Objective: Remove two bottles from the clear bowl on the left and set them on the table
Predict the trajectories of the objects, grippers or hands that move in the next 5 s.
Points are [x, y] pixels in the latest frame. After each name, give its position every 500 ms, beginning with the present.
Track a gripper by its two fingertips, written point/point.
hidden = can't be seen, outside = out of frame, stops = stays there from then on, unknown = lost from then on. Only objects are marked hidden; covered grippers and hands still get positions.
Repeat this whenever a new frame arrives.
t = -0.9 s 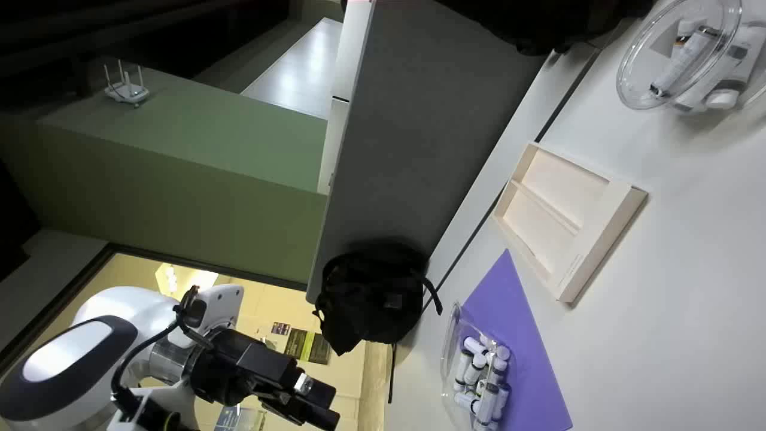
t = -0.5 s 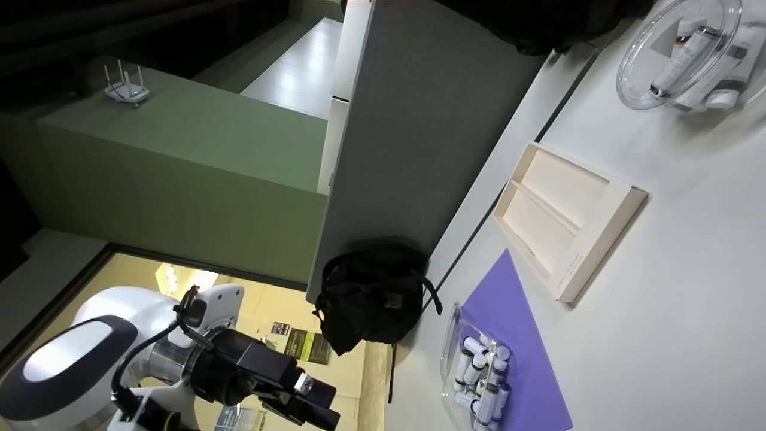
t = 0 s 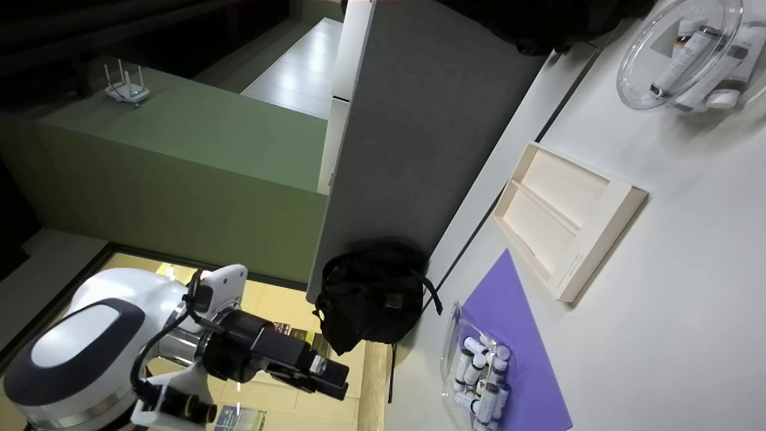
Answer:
small white bottle with dark label: [481, 358] [481, 358] [481, 358] [481, 358] [481, 358] [481, 358] [480, 359] [475, 350] [458, 324] [442, 297] [452, 284]
small white bottle: [475, 347] [475, 347] [475, 347] [475, 347] [475, 347] [476, 347] [476, 347] [470, 339] [449, 314] [429, 288] [437, 277]
black robot gripper: [347, 374]/[345, 393] [405, 335]/[402, 328] [419, 339]/[410, 326] [429, 346]/[414, 328] [441, 353]/[422, 333] [455, 361]/[439, 341] [470, 369]/[457, 349] [475, 363]/[463, 346] [459, 326]/[449, 321] [443, 289]/[434, 296] [454, 272]/[444, 282]

